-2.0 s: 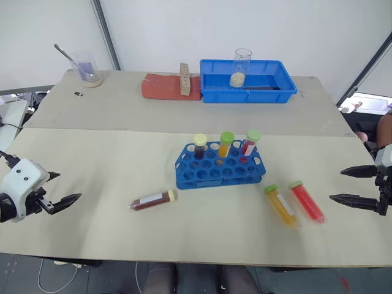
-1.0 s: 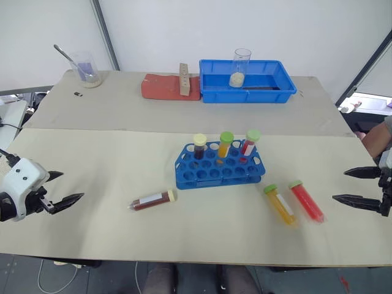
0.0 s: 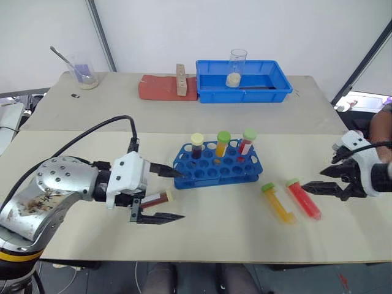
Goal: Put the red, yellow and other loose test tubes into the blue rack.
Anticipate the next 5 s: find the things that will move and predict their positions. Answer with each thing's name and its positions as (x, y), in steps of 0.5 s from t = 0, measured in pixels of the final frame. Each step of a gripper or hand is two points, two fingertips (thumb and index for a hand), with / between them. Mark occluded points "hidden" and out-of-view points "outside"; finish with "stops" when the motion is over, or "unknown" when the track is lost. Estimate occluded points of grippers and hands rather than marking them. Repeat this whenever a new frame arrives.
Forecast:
red test tube with green cap: (304, 200) (304, 200) (304, 196) (306, 177) (272, 154) (254, 152) (248, 152) (249, 152) (249, 153) (250, 153) (252, 156)
left gripper: (185, 216)/(186, 176) (197, 222)/(200, 181) (198, 225)/(200, 182) (190, 213)/(189, 175) (186, 198)/(179, 164) (190, 193)/(182, 160) (191, 191)/(183, 159) (192, 188)/(184, 155) stops
right gripper: (301, 187)/(319, 173) (293, 203)/(312, 192) (295, 199)/(309, 190) (297, 180)/(309, 170) (262, 158)/(276, 149) (246, 154)/(259, 147) (239, 152)/(252, 146) (238, 153)/(253, 146) (234, 158)/(254, 148) (238, 157)/(253, 151) (241, 159)/(256, 154)
human hand: outside outside outside outside (390, 163)/(383, 168) (381, 158)/(377, 165) (390, 162)/(384, 167) stops

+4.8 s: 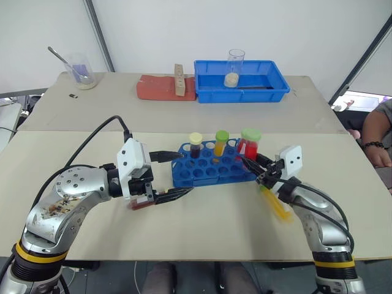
red test tube with green cap: (251, 154) (252, 159) (252, 161) (252, 164) (254, 164) (255, 165) (250, 163) stops
yellow test tube with green cap: (277, 202) (277, 202) (277, 202) (277, 202) (278, 203) (283, 207) (255, 195) (232, 166) (225, 154) (225, 157) (224, 162)
left gripper: (194, 188)/(184, 156) (194, 188)/(184, 156) (187, 209)/(181, 172) (184, 228)/(184, 189) (193, 230)/(192, 189) (193, 227)/(190, 188) (183, 203)/(176, 168) (179, 196)/(171, 163) (179, 192)/(170, 160) stops
right gripper: (241, 157)/(255, 153) (241, 162)/(257, 157) (259, 181)/(276, 169) (271, 195)/(290, 178) (262, 204)/(281, 191) (271, 204)/(284, 195) (243, 194)/(257, 183) (223, 160)/(239, 156) (217, 146)/(233, 144) (217, 149)/(233, 147) (215, 155)/(231, 152)
human hand: (390, 162)/(384, 167) (391, 164)/(385, 168) (390, 164)/(386, 173) (390, 164)/(386, 175) (390, 162)/(385, 171) (391, 164)/(386, 173) (355, 132)/(347, 137) (363, 134)/(364, 140) (366, 134)/(370, 141) stops

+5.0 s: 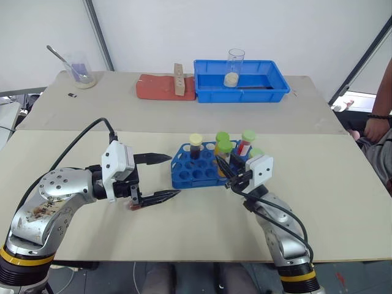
yellow test tube with green cap: (224, 162) (226, 168) (226, 168) (227, 168) (228, 168) stops
brown test tube with cream cap: (150, 200) (150, 200) (150, 200) (151, 199) (152, 199) (155, 193) (169, 177) (195, 161) (208, 156) stops
left gripper: (181, 190)/(172, 158) (176, 194)/(167, 162) (143, 216)/(143, 186) (153, 212)/(149, 188) (163, 208)/(156, 189) (164, 197)/(160, 184) (181, 179)/(175, 164) (208, 157)/(198, 147) (220, 150)/(209, 142) stops
right gripper: (215, 155)/(231, 152) (220, 186)/(238, 170) (236, 214)/(243, 183) (232, 219)/(237, 186) (229, 223)/(231, 188) (229, 220)/(232, 186) (234, 218)/(239, 185) (236, 212)/(244, 180) stops

